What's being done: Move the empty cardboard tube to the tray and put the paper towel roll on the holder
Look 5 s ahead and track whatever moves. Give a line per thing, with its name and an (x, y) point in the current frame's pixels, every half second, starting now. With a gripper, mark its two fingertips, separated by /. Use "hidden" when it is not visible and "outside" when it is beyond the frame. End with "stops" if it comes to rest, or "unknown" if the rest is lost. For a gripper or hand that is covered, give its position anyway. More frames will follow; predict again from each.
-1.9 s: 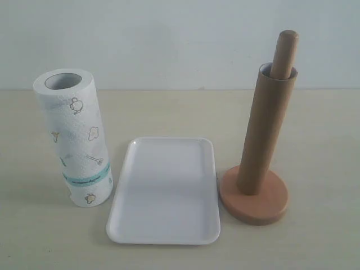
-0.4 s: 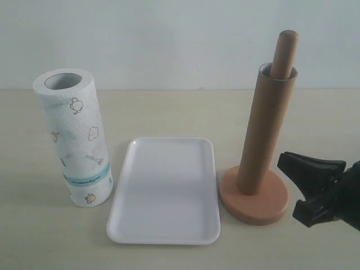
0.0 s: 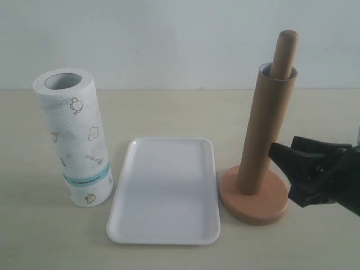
brown cardboard tube: (265, 129) (265, 129) (266, 129) (271, 128) (275, 122) (300, 73) hidden hidden (127, 66) (133, 108) (144, 145)
robot's right gripper: (271, 148)/(291, 142) (252, 132)/(298, 117) (237, 131)/(279, 120) (239, 137)/(270, 130) (241, 138)/(265, 131) (263, 77)/(291, 71) outside outside outside (93, 113)/(128, 103) (118, 168)/(147, 161)

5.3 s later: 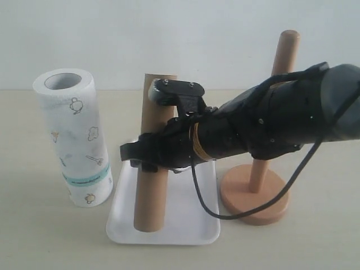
brown cardboard tube: (155, 153) (161, 167) (168, 177) (174, 183) (165, 192) stops
white rectangular tray: (166, 190) (168, 195) (169, 198) stops
robot's right gripper: (129, 162)/(157, 159) (140, 179)/(166, 175) (143, 176)/(169, 172) (152, 184)/(177, 180) (147, 184)/(183, 179) (124, 140)/(164, 137) (105, 62)/(110, 62) outside outside outside outside

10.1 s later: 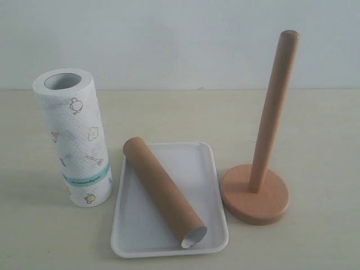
printed paper towel roll: (76, 137) (76, 137) (76, 137) (76, 137) (76, 137) (76, 137) (76, 137) (76, 137) (73, 120) (68, 91) (61, 18)
robot's left gripper: outside outside outside outside (26, 123)/(29, 123) (56, 152)/(61, 153) (35, 140)/(83, 156) (57, 128)/(101, 147) (75, 136)/(106, 149) (72, 91)/(103, 102) outside

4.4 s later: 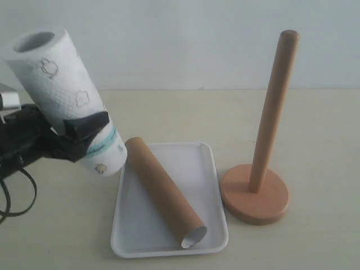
printed paper towel roll: (69, 101) (62, 27) (135, 3) (234, 2) (276, 3) (277, 8) (286, 48) (279, 104) (275, 129) (274, 133) (269, 133)
robot's left gripper: (77, 106)/(108, 118) outside outside outside outside outside (280, 31)/(324, 53) (265, 110)/(298, 134) (266, 130)/(296, 155) (264, 131)/(297, 155) (265, 113)/(301, 137)

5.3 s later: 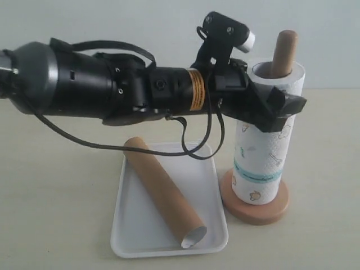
robot's left gripper: (264, 77)/(303, 103) outside/(323, 8) outside outside (142, 93)/(144, 96) (140, 109)/(143, 111) (118, 84)/(120, 87) outside outside outside outside

